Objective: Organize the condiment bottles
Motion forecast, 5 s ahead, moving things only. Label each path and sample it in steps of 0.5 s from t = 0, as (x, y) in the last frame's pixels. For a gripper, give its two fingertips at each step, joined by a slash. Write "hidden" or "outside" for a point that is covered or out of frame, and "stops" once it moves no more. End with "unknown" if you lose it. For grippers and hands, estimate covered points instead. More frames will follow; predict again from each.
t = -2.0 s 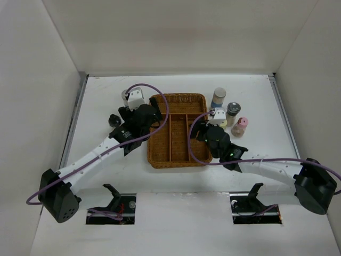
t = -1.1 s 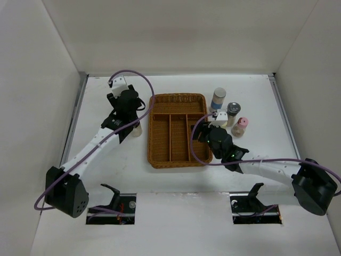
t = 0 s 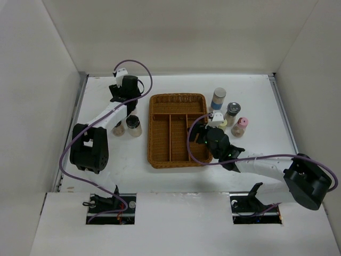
blue-label jar with silver lid: (129, 101) (129, 100) (158, 99) hidden hidden (163, 101) stops
blue-label jar with silver lid: (218, 100) (218, 100) (218, 100) (218, 100) (218, 100) (218, 100) (218, 100) (218, 100) (218, 100) (218, 100) (211, 90)
robot's left gripper: (120, 98)/(133, 94) (121, 95)/(133, 91) (151, 88)/(164, 86) (154, 93)/(166, 92) (154, 96)/(168, 95) (148, 93)/(168, 90) (144, 107)/(150, 106) (160, 126)/(168, 126) (166, 130)/(175, 131) stops
robot's right gripper: (188, 128)/(200, 127) (189, 127)/(201, 127) (193, 125)/(205, 125) (194, 124)/(206, 125) (194, 125)/(206, 125) (198, 124)/(203, 124) (199, 125)/(201, 125) (207, 98)/(223, 102) (214, 90)/(230, 93) (214, 94)/(225, 95) (209, 84)/(222, 85)

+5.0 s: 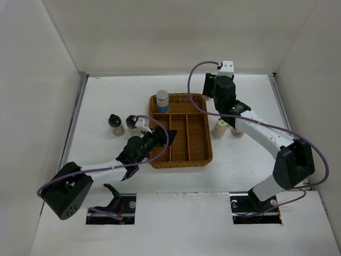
blue-label jar with silver lid: (210, 90) (180, 100) stops
grinder with dark grey lid: hidden (232, 114) (232, 114) (232, 114) (232, 114) (232, 114) (232, 114) (219, 97) (201, 98) (194, 102) (193, 102)
robot's right gripper: (207, 83)/(219, 84) (177, 94)/(188, 92) (171, 97)/(185, 95) (195, 87)/(208, 87) (228, 99)/(245, 104) (228, 105)/(243, 109) (227, 104)/(239, 107) (223, 88)/(236, 91) (195, 86)/(207, 87) (189, 95)/(200, 95) (190, 93)/(206, 94)

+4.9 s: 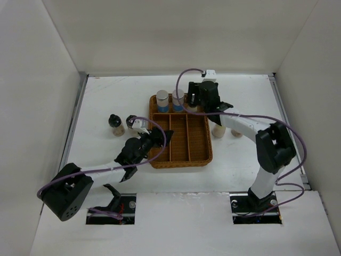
black-capped bottle of white powder: (134, 126) hidden hidden hidden hidden hidden hidden (160, 122) hidden hidden (161, 123)
robot's left gripper: (161, 129)/(172, 130) (152, 114)/(160, 114) (126, 124)/(143, 119) (125, 125)/(142, 121) (125, 121)/(139, 117) (126, 121)/(139, 117) (124, 118)/(137, 115) (149, 108)/(162, 106) (154, 116)/(166, 116) (151, 113)/(169, 111) (117, 117)/(135, 109)
robot's right gripper: (189, 94)/(204, 94) (206, 106)/(208, 106) (198, 121)/(210, 122) (196, 122)/(208, 123) stops

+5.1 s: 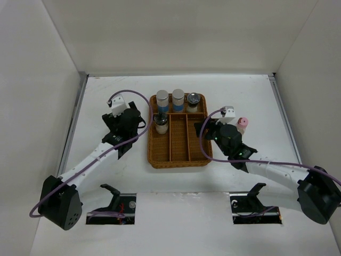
black-capped bottle of brown spice: hidden hidden hidden hidden (147, 139) (158, 140) hidden (161, 143) stops
yellow-capped bottle: hidden hidden hidden hidden hidden hidden hidden hidden (220, 127) (220, 127) (207, 122)
robot's left gripper: (114, 120)/(132, 112) (107, 126)/(123, 117) (108, 124)/(121, 117) (114, 119)/(126, 113) (141, 128)/(155, 127) (154, 135)/(167, 135) (153, 135)/(170, 136) (151, 123)/(158, 123) (127, 124)/(132, 122) (130, 128)/(137, 124) (131, 128)/(138, 124)
robot's right gripper: (195, 123)/(206, 123) (193, 124)/(206, 124) (192, 126)/(204, 126) (192, 126)/(204, 126) (192, 126)/(204, 126) (192, 125)/(205, 125) (195, 125)/(202, 125) (201, 125)/(202, 125) (212, 119)/(225, 121) (218, 120)/(228, 122) (207, 109)/(217, 110)

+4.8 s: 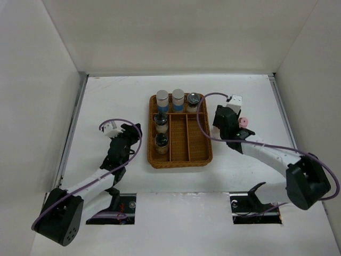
yellow-capped bottle: (220, 124) (185, 118) (178, 122) stops
pink-capped bottle: (240, 127) (240, 127) (240, 127) (240, 127) (240, 127) (240, 127) hidden hidden hidden hidden (196, 121)
robot's left gripper: (131, 128)/(138, 124) (130, 128)/(138, 124) (131, 128)/(139, 124) (131, 128)/(139, 124) (131, 129)/(139, 124) (132, 130)/(140, 126) (132, 130)/(141, 126) (130, 132)/(143, 125) (126, 134)/(141, 125) stops
robot's right gripper: (218, 116)/(228, 118) (183, 109)/(192, 108) (175, 117)/(184, 116) (173, 115)/(186, 114) (216, 104)/(223, 106) (239, 116)/(253, 123) (237, 120)/(246, 124) (212, 112)/(222, 114) (194, 115)/(203, 115) (189, 117)/(204, 117) (206, 109)/(224, 113)

